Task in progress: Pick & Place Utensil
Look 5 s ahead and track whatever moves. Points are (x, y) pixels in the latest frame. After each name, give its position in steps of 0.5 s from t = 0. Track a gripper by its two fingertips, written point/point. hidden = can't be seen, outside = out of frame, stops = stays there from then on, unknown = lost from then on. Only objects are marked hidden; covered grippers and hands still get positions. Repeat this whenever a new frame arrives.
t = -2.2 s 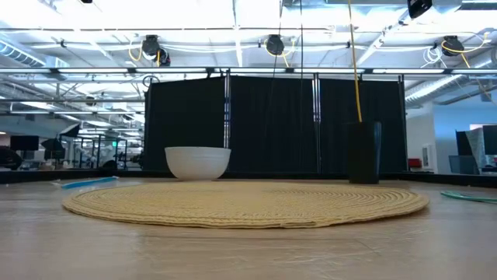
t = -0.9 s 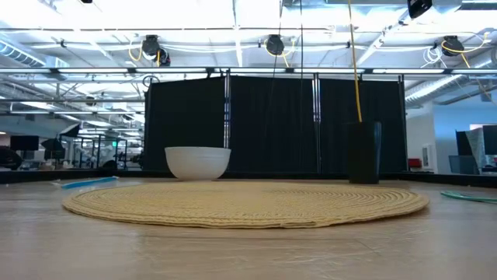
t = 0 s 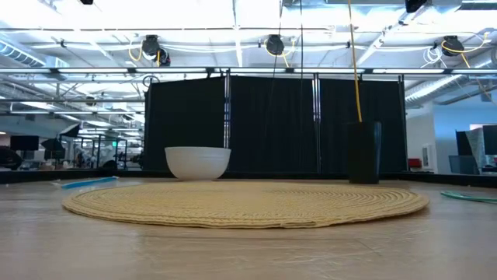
white bowl: (197, 163) (197, 163) (197, 163) (197, 163) (197, 163) (197, 163) (197, 163) (197, 162) (196, 162) (196, 157) (196, 125)
robot's left gripper: outside outside (160, 45)/(159, 43) (180, 71)/(185, 69) (177, 111)/(186, 108) (176, 134)/(184, 133) (176, 149)/(184, 147) (177, 159)/(185, 157) (180, 158)/(181, 158) (181, 157)/(182, 157) (181, 120)/(181, 120)
robot's right gripper: outside outside (362, 27)/(361, 27) (355, 41)/(353, 45) (360, 12)/(352, 26) (365, 9)/(355, 23) (365, 11)/(355, 25) (365, 11)/(355, 24) stops

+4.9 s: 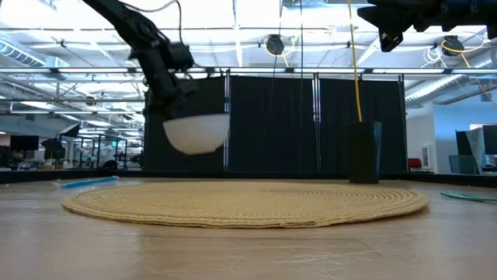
white bowl: (196, 133) (192, 91) (206, 71) (213, 84) (218, 105) (203, 127) (185, 153) stops
robot's left gripper: (182, 130)/(183, 130) (180, 93)/(180, 92) (196, 86)/(197, 86) (211, 87)/(211, 87) (221, 103)/(221, 102) (199, 137)/(199, 136) (187, 148)/(187, 148) (189, 152)/(189, 151) (192, 151)/(193, 147) (173, 85)/(175, 77) (58, 88)/(68, 81)
robot's right gripper: (364, 10)/(356, 21) (363, 10)/(355, 21) (362, 12)/(354, 22) (360, 12)/(353, 23) outside/(353, 9) (360, 8)/(353, 19) (361, 19)/(354, 29) stops

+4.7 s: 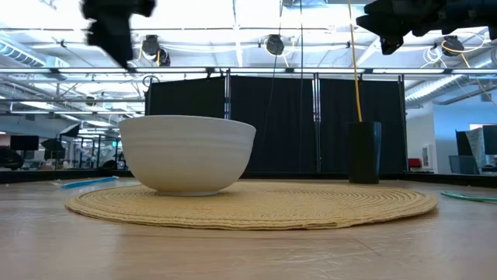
fork with teal handle: hidden hidden hidden hidden hidden hidden hidden (2, 191) (3, 192) (5, 193) (11, 186)
robot's left gripper: (126, 71)/(130, 61) (15, 111)/(33, 101) outside outside outside outside outside outside outside outside outside

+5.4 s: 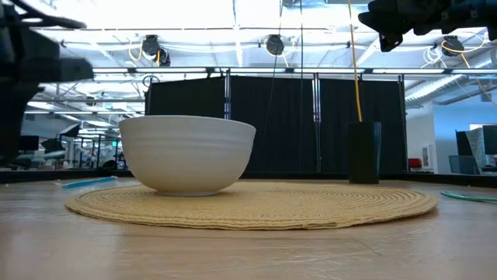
fork with teal handle: (16, 160) (69, 128) (123, 95) (162, 74) (189, 79) (197, 97) (198, 108) (200, 120) (203, 131) (203, 131) hidden
robot's left gripper: (6, 153)/(6, 153) (84, 110)/(84, 110) (133, 91)/(133, 91) (182, 62)/(182, 62) (202, 69)/(202, 69) (205, 90)/(206, 90) (206, 105)/(206, 105) (207, 112)/(208, 112) (207, 127)/(208, 126) (206, 128)/(209, 126) (201, 126)/(214, 120)
robot's right gripper: (365, 17)/(356, 27) (365, 17)/(356, 27) (362, 14)/(354, 23) (353, 27)/(349, 36) (349, 31)/(346, 41) (349, 32)/(345, 42) (349, 32)/(345, 42) (349, 37)/(346, 46) (350, 45)/(346, 54) (349, 43)/(346, 52) (349, 40)/(346, 49)

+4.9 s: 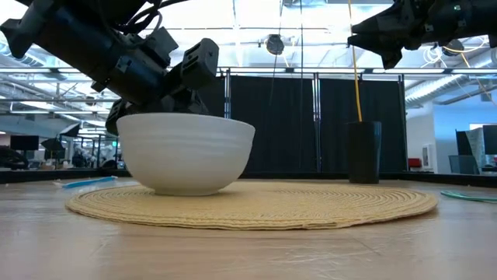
robot's left gripper: (202, 127)/(213, 122) (200, 81)/(211, 76) (149, 59)/(152, 58) (125, 46)/(112, 40) (140, 3)/outside (143, 37)/(143, 28) (142, 52)/(140, 44) (142, 57)/(139, 50) stops
robot's right gripper: (349, 40)/(346, 49) (352, 38)/(348, 48) (356, 50)/(349, 63) (349, 62)/(343, 74) (332, 18)/(327, 31) (332, 61)/(333, 68) (342, 75)/(347, 82) (390, 142)/(397, 145) (425, 162)/(435, 164) (469, 191)/(484, 193) (485, 195)/outside

